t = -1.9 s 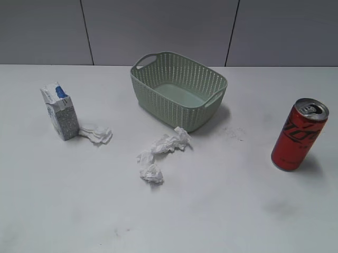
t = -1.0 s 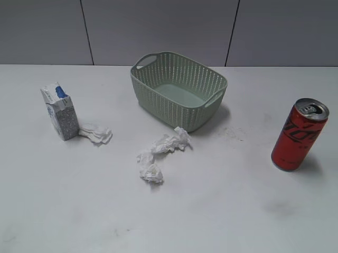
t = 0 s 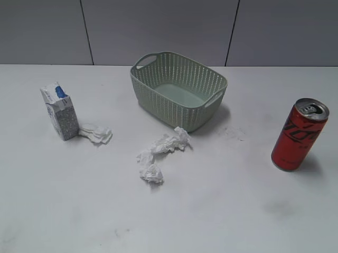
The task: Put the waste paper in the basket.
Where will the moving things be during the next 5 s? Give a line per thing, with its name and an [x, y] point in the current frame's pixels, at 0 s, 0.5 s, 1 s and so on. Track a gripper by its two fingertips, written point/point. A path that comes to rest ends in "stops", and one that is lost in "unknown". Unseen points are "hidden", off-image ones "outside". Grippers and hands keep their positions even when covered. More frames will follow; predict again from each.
small crumpled white tissue: [152, 173] [152, 173] [152, 173] [152, 173] [151, 174] [149, 174] [147, 174] [152, 122] hidden hidden [189, 106]
long twisted white tissue: [164, 145] [164, 145] [164, 145] [164, 145] [166, 145] [169, 145] [172, 144] stops
robot's left gripper: outside outside outside [55, 70]/[74, 94] [127, 135]/[146, 156] [140, 158]/[161, 173] [143, 167]/[159, 178] [150, 150]/[152, 151] [172, 56]/[174, 58] [183, 75]/[191, 82] [161, 54]/[180, 74]

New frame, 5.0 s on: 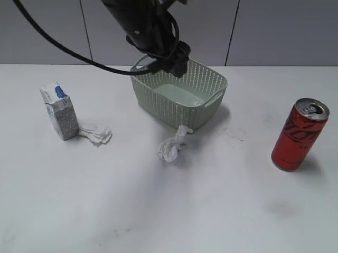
folded white tissue: [96, 133] [96, 133] [96, 133] [96, 133] [96, 133] [97, 136] [112, 126] [137, 107] [163, 88] [176, 94] [176, 94]
robot's left gripper: [161, 54]/[180, 74] [120, 76]/[122, 99] [91, 90]/[82, 110] [99, 111]/[87, 130] [103, 131]/[91, 149] [105, 138]/[102, 144] [103, 130]/[103, 130] [142, 42]/[142, 42] [180, 50]/[185, 54] [172, 62]/[193, 75] [143, 123]/[167, 132]

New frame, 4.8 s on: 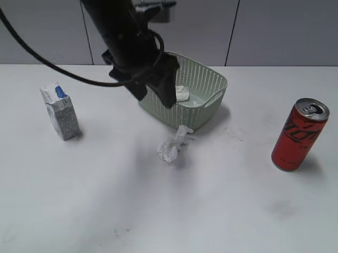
long twisted white tissue: [174, 144] [174, 144] [173, 144] [168, 119] [169, 35] [170, 56] [173, 85] [174, 90] stops
robot's left gripper: [150, 96]/[172, 104] [174, 127]/[197, 140] [165, 139]/[187, 150] [166, 143]/[168, 144] [172, 30]/[174, 31] [164, 45]/[175, 50] [141, 16]/[170, 23] outside outside outside outside

